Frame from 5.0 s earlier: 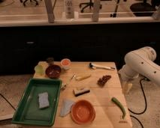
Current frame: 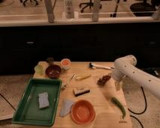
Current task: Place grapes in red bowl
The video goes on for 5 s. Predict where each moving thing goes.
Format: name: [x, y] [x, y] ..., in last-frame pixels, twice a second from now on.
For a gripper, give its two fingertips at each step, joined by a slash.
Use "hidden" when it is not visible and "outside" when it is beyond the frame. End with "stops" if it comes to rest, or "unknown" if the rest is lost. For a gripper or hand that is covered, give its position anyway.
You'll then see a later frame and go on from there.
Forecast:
robot's right gripper: [117, 90]/[109, 76] [116, 89]/[108, 76] [115, 90]/[107, 77] [115, 91]/[107, 78] [115, 92]/[106, 79] [114, 92]/[106, 79] [114, 93]/[105, 80] [114, 93]/[105, 81] [113, 94]/[105, 81] [112, 95]/[103, 82] [112, 95]/[103, 82]

